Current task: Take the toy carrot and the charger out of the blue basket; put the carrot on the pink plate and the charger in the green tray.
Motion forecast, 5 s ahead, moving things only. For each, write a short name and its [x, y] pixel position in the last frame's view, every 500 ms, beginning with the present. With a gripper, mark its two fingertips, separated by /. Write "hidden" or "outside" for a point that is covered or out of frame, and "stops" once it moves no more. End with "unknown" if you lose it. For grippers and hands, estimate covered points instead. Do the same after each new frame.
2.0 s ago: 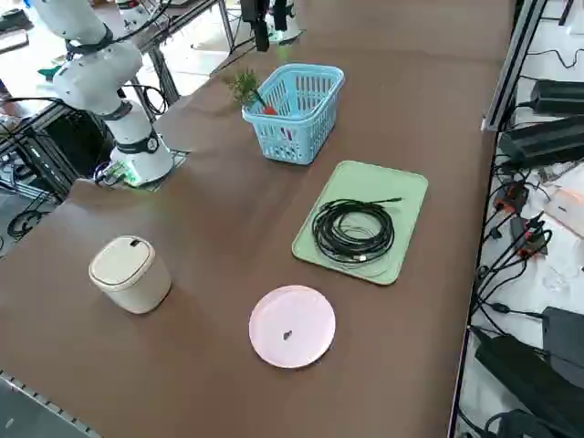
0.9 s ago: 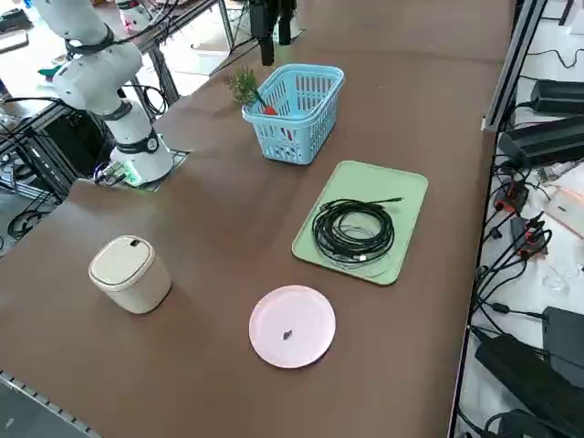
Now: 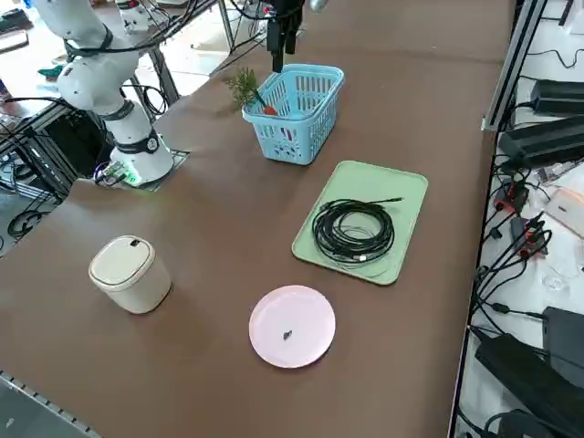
gripper: [277, 71]/[290, 54] [272, 83]/[287, 68] [269, 91]/[284, 77] [266, 102]/[280, 88] [264, 110]/[278, 96] [265, 117]/[278, 104] [264, 121]/[277, 107] [262, 124]/[274, 111] [265, 126]/[273, 117] [266, 126]/[272, 120] [270, 114]/[275, 108]

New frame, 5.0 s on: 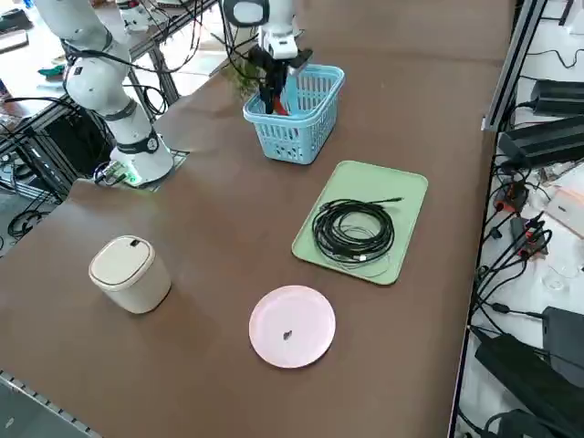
toy carrot with green leaves: [266, 94] [269, 74] [272, 54] [269, 48] [248, 89] [235, 161] [228, 230] [233, 255] [239, 281] [244, 302] [251, 312]
gripper: [270, 114]/[275, 108] [271, 84]/[277, 79] [275, 64]/[282, 59] [270, 65]/[277, 58] [248, 118]/[257, 109] [247, 187]/[255, 175] [246, 266]/[254, 251] [249, 302]/[255, 286] [255, 310]/[261, 294] [263, 318]/[269, 302] [266, 320]/[272, 302]

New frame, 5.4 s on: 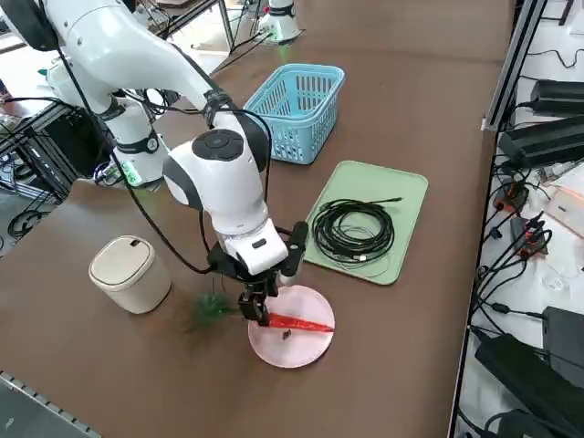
gripper: [265, 323]/[273, 297] [264, 327]/[277, 291] [264, 279]/[278, 244] [262, 147]/[280, 123] [273, 84]/[292, 68] [288, 77]/[303, 62] [293, 91]/[304, 76] [305, 108]/[315, 92] [303, 110]/[313, 94] [306, 117]/[315, 102] [313, 122]/[321, 107]

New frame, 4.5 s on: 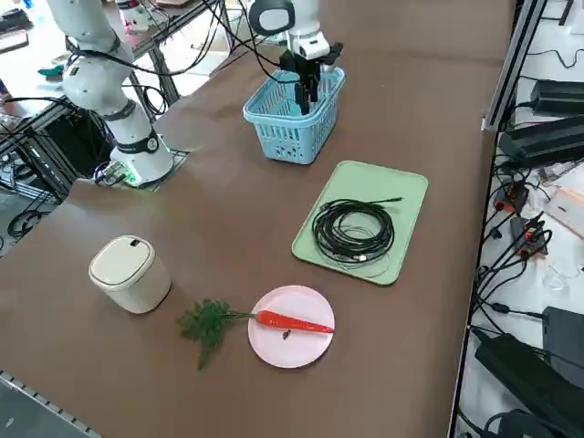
white charger with cable: hidden hidden hidden hidden hidden [300, 107] [286, 82] [272, 58] [287, 69] [303, 81] [320, 98]
gripper: [306, 117]/[315, 102] [313, 122]/[321, 107] [317, 124]/[324, 112] [321, 121]/[322, 119] [322, 119]/[322, 118] [310, 102]/[310, 102] [292, 73]/[292, 73] [283, 34]/[284, 34] [293, 17]/[293, 17] [312, 39]/[312, 38] [342, 74]/[342, 74]

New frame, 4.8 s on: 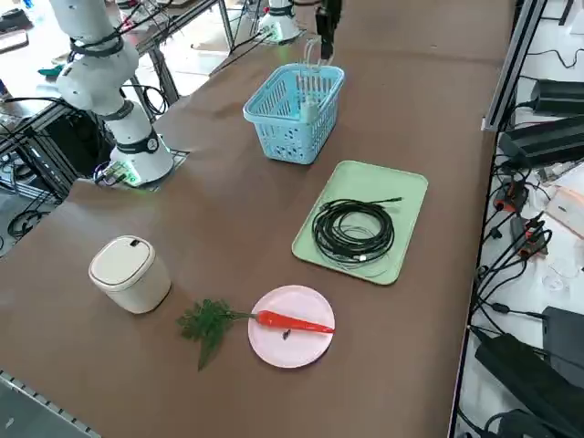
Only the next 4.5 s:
white charger with cable: [310, 87] [330, 109] [350, 130] [367, 149] [383, 164] [398, 179] [406, 187] stops
gripper: [326, 56]/[326, 55] [354, 94]/[354, 94] [368, 113]/[368, 112] [379, 122]/[380, 121] [381, 132]/[380, 122] [381, 136]/[381, 114] [359, 93]/[363, 72] [302, 45]/[313, 26] [272, 59]/[289, 38] [292, 68]/[309, 46]

